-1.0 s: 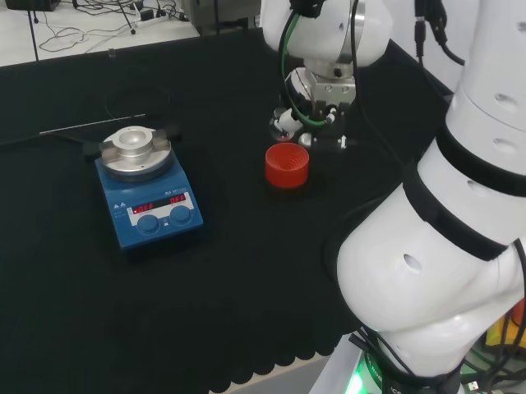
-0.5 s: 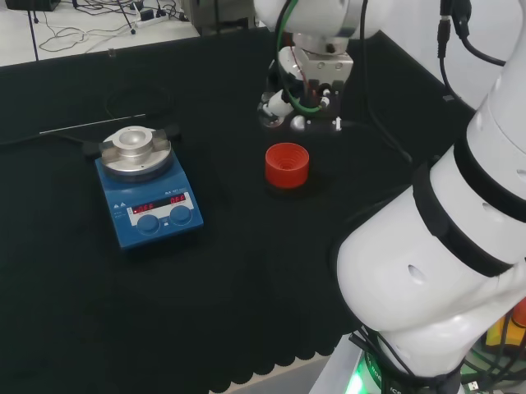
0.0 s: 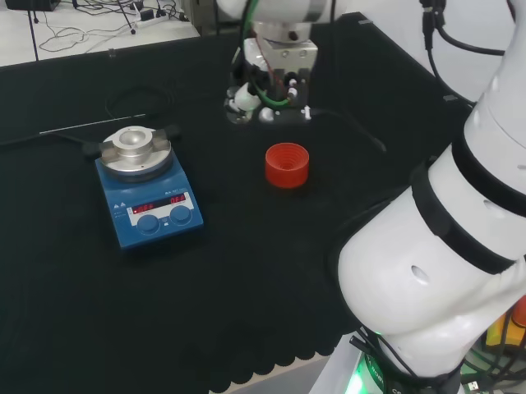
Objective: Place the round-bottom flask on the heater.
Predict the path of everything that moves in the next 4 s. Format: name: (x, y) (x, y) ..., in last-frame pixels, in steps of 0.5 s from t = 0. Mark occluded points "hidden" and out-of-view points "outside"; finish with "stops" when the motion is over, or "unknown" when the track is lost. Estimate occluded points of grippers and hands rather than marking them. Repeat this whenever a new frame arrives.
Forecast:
round-bottom glass flask: (242, 106) (201, 104) (164, 110) (141, 115) (128, 120) (127, 125) (130, 127) (132, 126) (134, 125)
robot's hand: (240, 100) (198, 99) (160, 106) (137, 112) (124, 116) (122, 123) (128, 124) (127, 116) (128, 111)

